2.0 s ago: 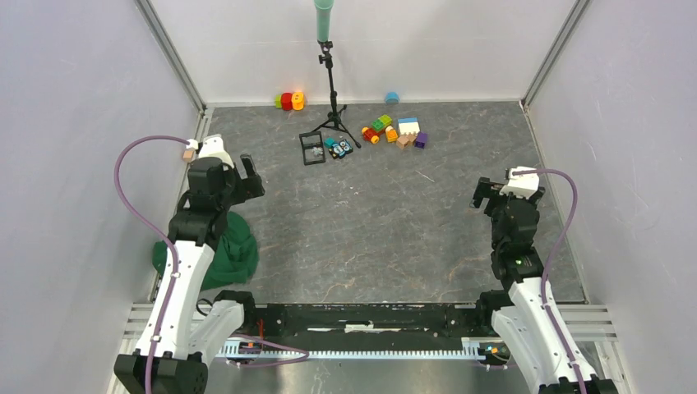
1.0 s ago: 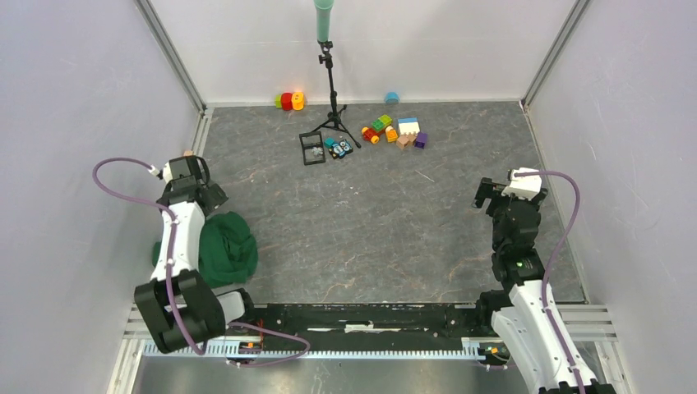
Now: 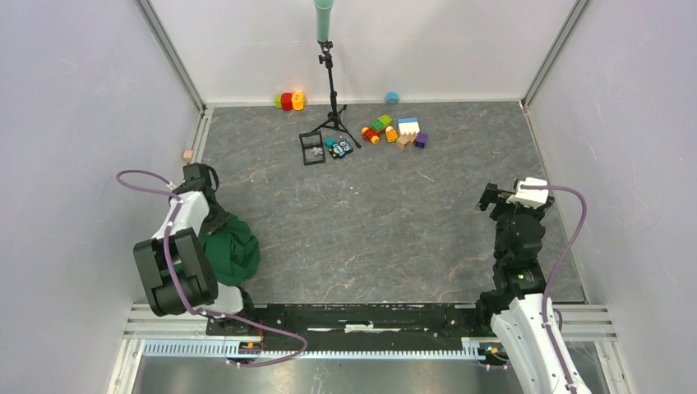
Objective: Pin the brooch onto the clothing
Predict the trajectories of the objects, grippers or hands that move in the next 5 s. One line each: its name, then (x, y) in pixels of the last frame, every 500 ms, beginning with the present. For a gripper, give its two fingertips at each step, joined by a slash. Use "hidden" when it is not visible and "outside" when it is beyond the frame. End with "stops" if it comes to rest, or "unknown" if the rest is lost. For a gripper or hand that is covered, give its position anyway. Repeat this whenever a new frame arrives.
green T-shirt: (217, 251) (242, 232) (273, 225) (350, 237) (380, 246) (383, 248) (383, 248) (382, 248) (396, 198) (412, 143) (393, 177)
robot's left gripper: (219, 231)/(219, 231) (252, 206)/(252, 206) (286, 195)/(286, 195) (358, 203)/(359, 204) (371, 189)/(395, 204) (336, 242)/(361, 251) (356, 250)/(367, 253) (360, 244)/(362, 245) (354, 237)/(354, 237) (282, 132)/(282, 132) (256, 132)/(256, 132)
robot's right gripper: (491, 183)/(526, 191) (481, 187)/(516, 191) (440, 192)/(468, 183) (437, 173)/(465, 161) (442, 186)/(471, 178) (420, 233)/(442, 230) (407, 239)/(421, 234) (404, 241)/(420, 234) (412, 240)/(413, 239) (465, 123)/(465, 123) (486, 117)/(486, 117)

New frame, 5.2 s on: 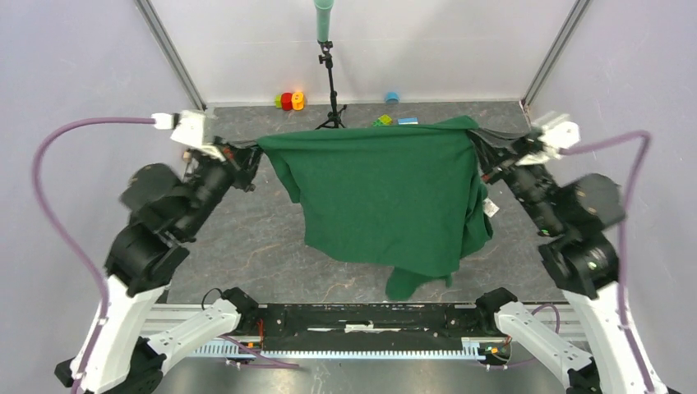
green T-shirt: (384, 196) (382, 215) (376, 229) (374, 235) (374, 235) (374, 235) (374, 235) (379, 219) (389, 195) (395, 170) (382, 139)
robot's left gripper: (265, 138)/(265, 138) (261, 203)/(291, 199) (281, 250)/(309, 244) (278, 272)/(305, 267) (281, 292)/(301, 288) (284, 292)/(301, 289) (305, 286)/(305, 286) (288, 177)/(288, 177) (195, 106)/(195, 106) (209, 108)/(209, 108) (218, 123)/(218, 123)
robot's right gripper: (472, 123)/(472, 123) (430, 190)/(460, 179) (454, 226)/(485, 226) (449, 230)/(474, 232) (448, 231)/(470, 233) (448, 229)/(467, 232) (454, 231)/(458, 231) (481, 150)/(481, 150) (578, 92)/(578, 92) (552, 101)/(552, 101) (535, 116)/(535, 116)

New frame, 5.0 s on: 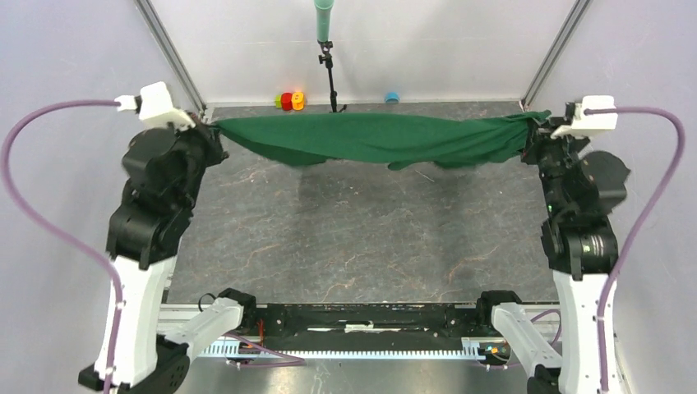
green T-shirt: (381, 138) (387, 187) (389, 231) (390, 250) (390, 250) (390, 250) (390, 250) (390, 250) (390, 250) (392, 248) (397, 238)
robot's left gripper: (216, 124)/(216, 124) (150, 131)/(150, 131) (257, 177)/(279, 171) (267, 198)/(296, 190) (310, 239)/(336, 236) (321, 237)/(347, 234) (326, 234)/(351, 230) (327, 234)/(352, 230) (326, 234)/(351, 230) (313, 247)/(338, 241) (307, 250)/(332, 243)
robot's right gripper: (537, 116)/(537, 116) (610, 128)/(610, 128) (484, 168)/(508, 170) (453, 192)/(481, 193) (445, 240)/(460, 242) (437, 265)/(447, 265) (436, 271)/(445, 271) (435, 272)/(439, 272) (437, 262)/(437, 262) (440, 183)/(440, 183) (447, 120)/(447, 120)

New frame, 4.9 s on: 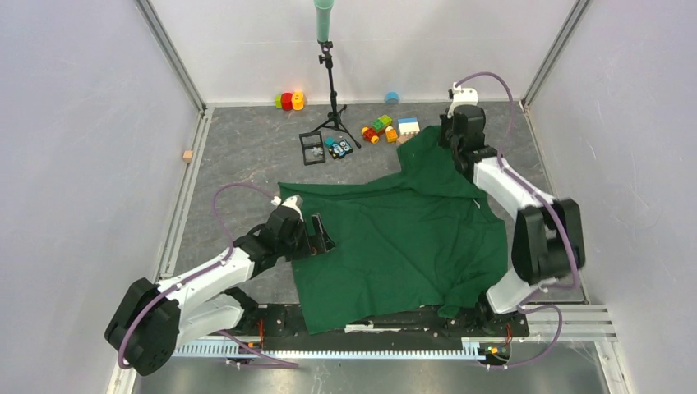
green T-shirt: (397, 241) (397, 231) (397, 231) (397, 232) (397, 233) (397, 233) (393, 233) (387, 230) stops
robot's left gripper: (308, 250)/(333, 244) (303, 253)/(329, 247) (303, 249)/(328, 242) (298, 241)/(323, 232) (268, 187)/(297, 179) (234, 207)/(266, 200) (232, 206)/(264, 198) (233, 206)/(265, 198) (236, 204)/(268, 197) (257, 181)/(288, 177) (303, 165)/(321, 163)
robot's right gripper: (447, 129)/(447, 129) (436, 103)/(438, 103) (433, 99)/(460, 97) (402, 193)/(422, 184) (348, 283)/(354, 256) (310, 288)/(313, 260) (292, 284)/(297, 257) (283, 279)/(290, 251) (305, 248)/(317, 216) (387, 192)/(412, 175) (403, 195)/(429, 181)

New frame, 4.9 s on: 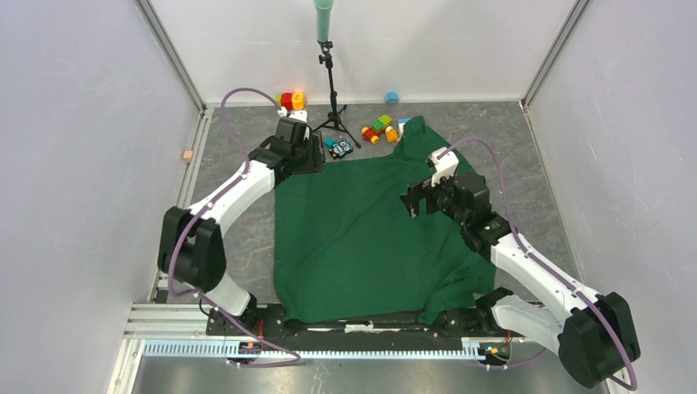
robot's left gripper: (299, 165)/(320, 164) (314, 157)/(327, 156) (308, 155)/(318, 153) (309, 155)/(317, 155) (311, 155)/(319, 155) (311, 155)/(319, 155) (313, 155)/(319, 156) (316, 156)/(318, 156) (317, 156)/(317, 156) (312, 145)/(325, 145) (308, 152)/(324, 152)

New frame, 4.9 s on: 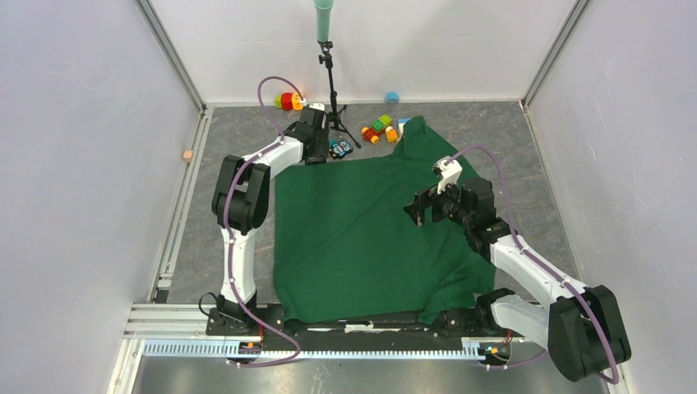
small silver brooch: hidden hidden hidden hidden hidden (328, 168) (335, 190) (344, 210) stops
robot's left gripper: (308, 151)/(324, 152) (309, 152)/(325, 152) (310, 152)/(325, 153) (312, 153)/(325, 153) (312, 157)/(323, 157) (315, 160)/(326, 160) (329, 191)/(340, 196) (337, 207)/(346, 217) stops
robot's right gripper: (405, 206)/(428, 194) (405, 207)/(428, 194) (405, 207)/(427, 194) (405, 207)/(427, 194) (405, 207)/(428, 194) (405, 207)/(427, 194) (393, 199)/(409, 188) (363, 202)/(373, 194) (350, 211)/(355, 205) (346, 213)/(348, 209) (344, 212)/(346, 209)

